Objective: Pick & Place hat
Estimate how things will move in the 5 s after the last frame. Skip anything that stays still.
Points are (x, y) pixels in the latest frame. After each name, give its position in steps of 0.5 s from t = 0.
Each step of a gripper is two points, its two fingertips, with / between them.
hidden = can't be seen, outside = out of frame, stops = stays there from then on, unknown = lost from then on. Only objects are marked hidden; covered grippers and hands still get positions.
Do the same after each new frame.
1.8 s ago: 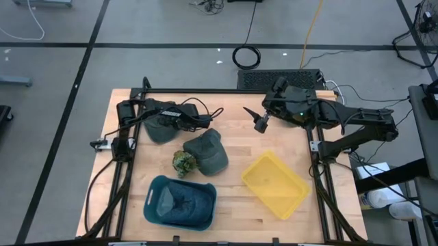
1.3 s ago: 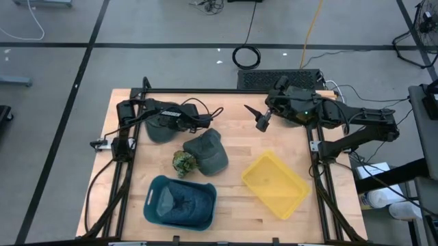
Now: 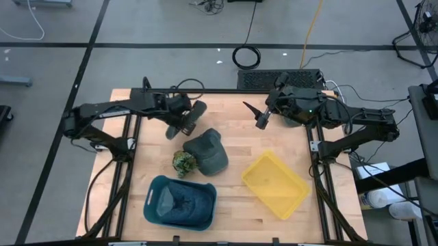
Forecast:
dark green baseball cap: (185, 120) (198, 137) (197, 147) (190, 148) (183, 147) (180, 145) (196, 141) (213, 137) (215, 136) (220, 125) (263, 134)
robot's left gripper: (185, 123)/(185, 123) (190, 139)/(190, 139) (186, 142)/(186, 142) (177, 139)/(177, 139) (166, 131)/(166, 131) (163, 127)/(163, 127) (183, 123)/(183, 123) (199, 119)/(199, 118) (200, 119)/(200, 119) (203, 104)/(202, 102) (200, 93)/(199, 90)
robot's right gripper: (244, 101)/(254, 81) (242, 110)/(248, 87) (242, 117)/(245, 95) (243, 120)/(249, 100) (245, 125)/(250, 110) (246, 130)/(254, 117) (240, 139)/(245, 130) (245, 151)/(251, 146) (248, 147)/(249, 147) (256, 141)/(256, 141) (279, 127)/(279, 127)

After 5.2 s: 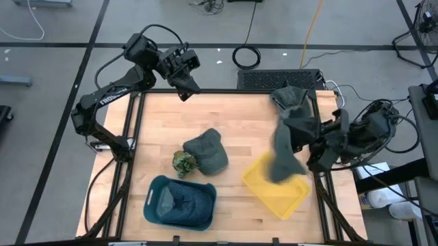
dark green baseball cap: (287, 146) (259, 137) (263, 146) (267, 156) (270, 166) (269, 173) (271, 177) (270, 180) (273, 186) (275, 187) (277, 188)
robot's right gripper: (285, 122)/(285, 122) (279, 122)/(279, 122) (278, 131)/(278, 131) (280, 135)/(280, 135) (278, 147)/(278, 147) (276, 161)/(276, 161) (278, 159)/(278, 159) (275, 173)/(275, 173) (280, 190)/(280, 190) (287, 199)/(283, 192) (302, 208)/(294, 194)

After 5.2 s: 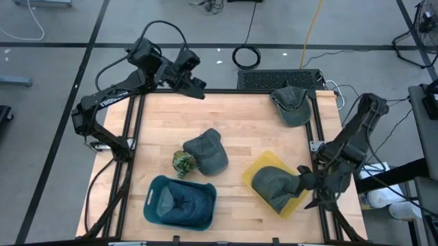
robot's left gripper: (203, 98)/(202, 98) (205, 97)/(203, 97) (217, 95)/(216, 96) (214, 110)/(215, 111) (198, 110)/(199, 111) (192, 116)/(195, 120) (194, 125)/(199, 131) (196, 134)/(201, 140) (202, 137)/(204, 140) (204, 138)/(204, 138) (204, 129)/(204, 129)
robot's right gripper: (305, 209)/(297, 196) (291, 190)/(286, 177) (273, 156)/(275, 143) (268, 148)/(270, 134) (268, 136)/(272, 121) (264, 139)/(268, 124) (261, 142)/(264, 127) (261, 142)/(264, 127) (261, 141)/(263, 126) (260, 139)/(263, 122) (260, 138)/(263, 122)

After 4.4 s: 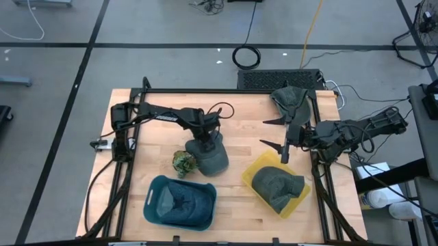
dark green baseball cap: (208, 152) (209, 145) (209, 138) (210, 135) (212, 137) (214, 139) (215, 140) (225, 140) (234, 133) (265, 98) (294, 79)
robot's left gripper: (204, 139)/(204, 139) (204, 129)/(204, 129) (205, 132)/(205, 132) (214, 123)/(214, 123) (209, 114)/(209, 114) (202, 125)/(202, 125) (203, 128)/(203, 128) (204, 126)/(204, 126) (206, 108)/(205, 115) (210, 90)/(208, 102) (211, 77)/(209, 89)
robot's right gripper: (260, 139)/(263, 122) (260, 138)/(263, 122) (259, 139)/(262, 122) (253, 141)/(256, 122) (250, 136)/(252, 121) (237, 136)/(237, 124) (234, 150)/(226, 141) (236, 147)/(235, 146) (251, 141)/(250, 141) (274, 115)/(274, 115) (297, 101)/(297, 101)

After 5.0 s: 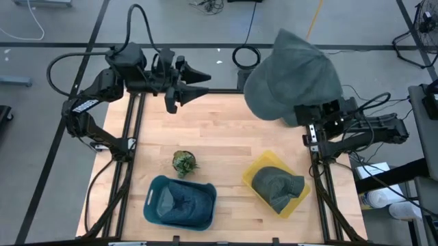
dark green baseball cap: (294, 79) (280, 76) (266, 74) (257, 74) (254, 83) (246, 92) (229, 115) (225, 118) (228, 120) (232, 124) (239, 127)
robot's left gripper: (211, 77)/(209, 89) (216, 81)/(212, 91) (225, 91)/(214, 103) (227, 93)/(221, 100) (222, 102)/(222, 102) (215, 102)/(215, 102) (199, 117)/(199, 118) (194, 116)/(193, 116) (201, 110)/(201, 110) (206, 117)/(206, 117) (204, 127)/(204, 127)
robot's right gripper: (297, 101)/(297, 101) (273, 100)/(273, 100) (262, 101)/(262, 101) (258, 98)/(258, 98) (252, 108)/(252, 104) (234, 127)/(235, 113) (251, 141)/(251, 126) (261, 135)/(264, 116) (261, 136)/(267, 122) (260, 135)/(264, 125) (262, 131)/(262, 131)

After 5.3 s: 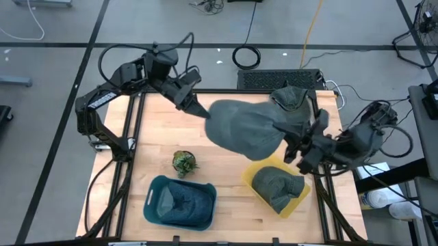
dark green baseball cap: (246, 128) (281, 139) (278, 151) (275, 163) (270, 174) (273, 177) (273, 179) (273, 181) (273, 183) stops
robot's left gripper: (209, 118)/(209, 117) (212, 94)/(213, 94) (211, 93)/(212, 92) (210, 98)/(210, 98) stops
robot's right gripper: (272, 124)/(273, 124) (280, 119)/(280, 119) (284, 131)/(284, 130) (278, 145)/(278, 145) (274, 156)/(274, 156) (278, 156)/(278, 155) (275, 163)/(275, 163) (275, 187)/(275, 187) (282, 192)/(282, 192) (282, 194)/(282, 193) (280, 200)/(282, 190)

